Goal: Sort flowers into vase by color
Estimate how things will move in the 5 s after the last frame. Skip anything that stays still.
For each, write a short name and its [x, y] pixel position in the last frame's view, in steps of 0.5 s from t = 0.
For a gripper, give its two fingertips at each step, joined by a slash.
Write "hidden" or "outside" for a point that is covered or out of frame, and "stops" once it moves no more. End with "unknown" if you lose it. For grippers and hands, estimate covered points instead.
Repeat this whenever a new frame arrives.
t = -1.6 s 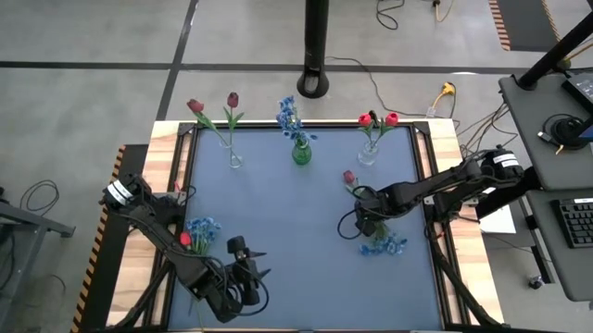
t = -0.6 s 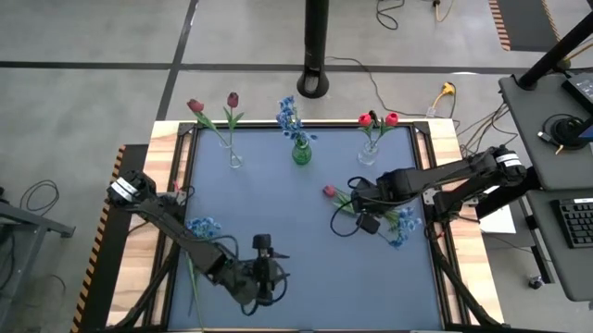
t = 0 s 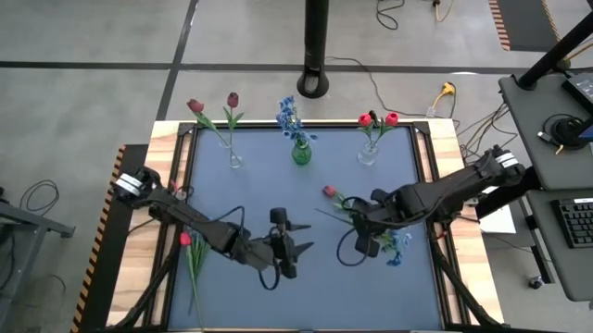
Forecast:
blue flower bunch: [374, 236] [373, 239] [372, 242] [372, 242] [372, 241] [368, 232] [357, 215] [345, 199] [342, 193] stops
robot's left gripper: [311, 227]/[313, 242] [322, 228]/[322, 243] [327, 221]/[327, 234] [330, 219]/[330, 230] [331, 226]/[331, 227] [328, 229]/[328, 229] [312, 226]/[313, 226] [306, 221]/[306, 221] [303, 216]/[303, 216] [306, 219]/[306, 219] [306, 220]/[306, 220]
robot's right gripper: [360, 228]/[360, 228] [357, 234]/[357, 233] [355, 235]/[355, 234] [355, 235]/[355, 234] [355, 236]/[355, 235] [350, 239]/[353, 229] [346, 245]/[346, 233] [338, 268]/[339, 253] [327, 237]/[331, 224] [313, 227]/[317, 214] [307, 218]/[310, 211]

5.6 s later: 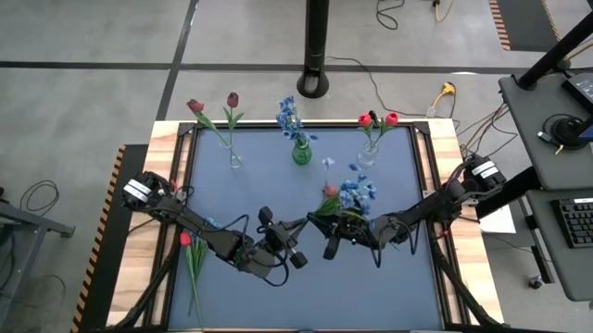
blue flower bunch: [341, 196] [341, 195] [333, 177] [323, 145] [325, 123] [324, 118] [320, 120] [317, 124] [316, 127] stops
robot's left gripper: [306, 220]/[307, 221] [304, 224]/[309, 232] [291, 246]/[293, 256] [280, 239]/[280, 251] [256, 201]/[259, 211] [253, 195]/[257, 205] [253, 195]/[257, 205] [253, 195]/[257, 205] [253, 195]/[257, 205] [253, 195]/[257, 205] [268, 220]/[271, 230]
robot's right gripper: [308, 215]/[308, 214] [311, 213]/[311, 213] [318, 187]/[318, 186] [307, 158]/[308, 157] [314, 128]/[314, 128] [309, 126]/[309, 125] [304, 130]/[304, 130] [302, 134]/[305, 130] [307, 145]/[313, 136] [315, 151]/[323, 140] [322, 173]/[328, 161]

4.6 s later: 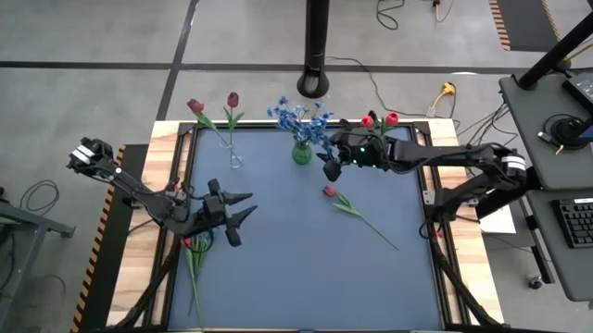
robot's left gripper: [253, 196]/[257, 205] [274, 233]/[276, 242] [258, 251]/[264, 259] [223, 261]/[233, 264] [219, 263]/[231, 265] [219, 263]/[234, 265] [209, 265]/[224, 266] [192, 279]/[208, 280] [186, 286]/[199, 288] [188, 286]/[199, 287] [192, 286]/[194, 286]
robot's right gripper: [317, 153]/[324, 142] [323, 178]/[329, 165] [332, 198]/[336, 185] [334, 206]/[337, 193] [332, 206]/[335, 192] [330, 205]/[332, 191] stops

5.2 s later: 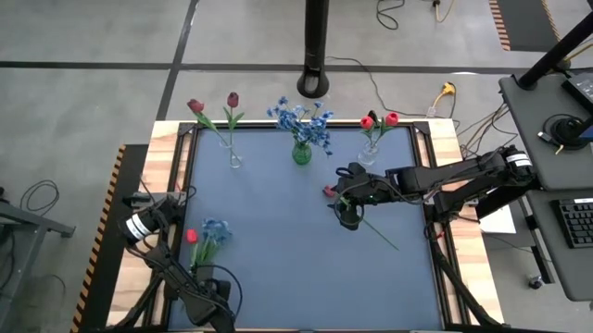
blue flower bunch: [208, 251] [237, 249] [263, 245] [283, 240] stops
red tulip: [195, 270] [225, 260] [255, 259] [286, 265] [314, 271] [336, 293] [336, 291] [326, 268] [316, 246] [308, 228] [310, 223]
robot's left gripper: [191, 285]/[192, 285] [196, 284]/[196, 284] [246, 269]/[246, 269] [270, 273]/[270, 273] [292, 271]/[292, 271] [318, 289]/[318, 289] [317, 283]/[317, 283] [299, 253]/[299, 253] [301, 225]/[301, 225] stops
robot's right gripper: [328, 205]/[330, 191] [328, 205]/[330, 191] [329, 205]/[331, 191] [332, 225]/[331, 210] [354, 236]/[352, 221] [370, 230]/[367, 215] [363, 235]/[359, 219] [343, 230]/[341, 214] [313, 228]/[313, 211] [298, 232]/[298, 216] [297, 223]/[297, 222]

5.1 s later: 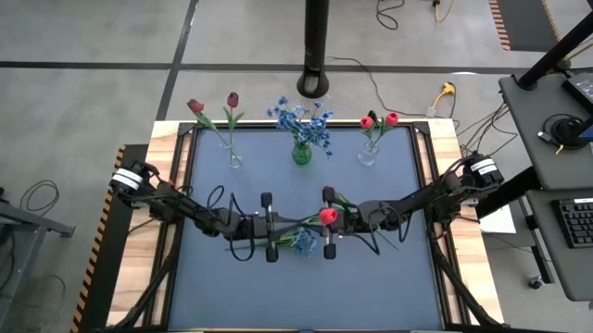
red tulip: [310, 222] [318, 210] [348, 186] [377, 148] [385, 130] [385, 117] [380, 114] [377, 113] stops
robot's left gripper: [301, 223]/[301, 224] [298, 210]/[300, 221] [296, 230]/[296, 242] [285, 229]/[285, 241] stops
robot's right gripper: [297, 223]/[297, 223] [306, 215]/[306, 215] [340, 191]/[340, 191] [368, 154]/[369, 154] [375, 131]/[376, 131] [380, 115]/[380, 115] [375, 111]/[376, 111] stops

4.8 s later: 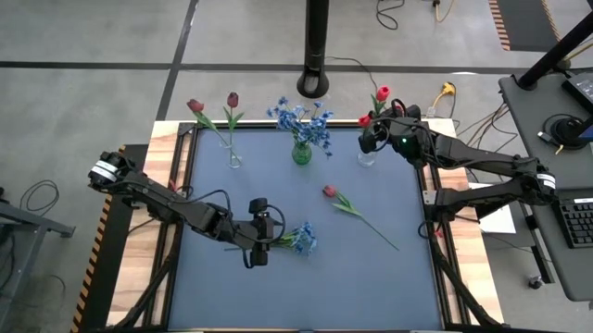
red tulip: [377, 115] [374, 122] [372, 129] stops
robot's left gripper: [283, 226]/[283, 238] [283, 226]/[283, 238] [276, 225]/[277, 237] [269, 236]/[270, 248] [263, 248]/[264, 260] [261, 246]/[263, 262] [258, 239]/[261, 254] [259, 243]/[260, 250] [260, 244]/[260, 244] [266, 249]/[266, 249] [261, 238]/[264, 249]
robot's right gripper: [373, 113]/[373, 113] [371, 115]/[376, 112] [370, 118]/[380, 112] [380, 114]/[390, 108] [375, 121]/[385, 113] [375, 121]/[385, 113] [374, 121]/[383, 113] [375, 118]/[384, 110] [370, 126]/[378, 117] [366, 142]/[371, 130] [358, 154]/[363, 141]

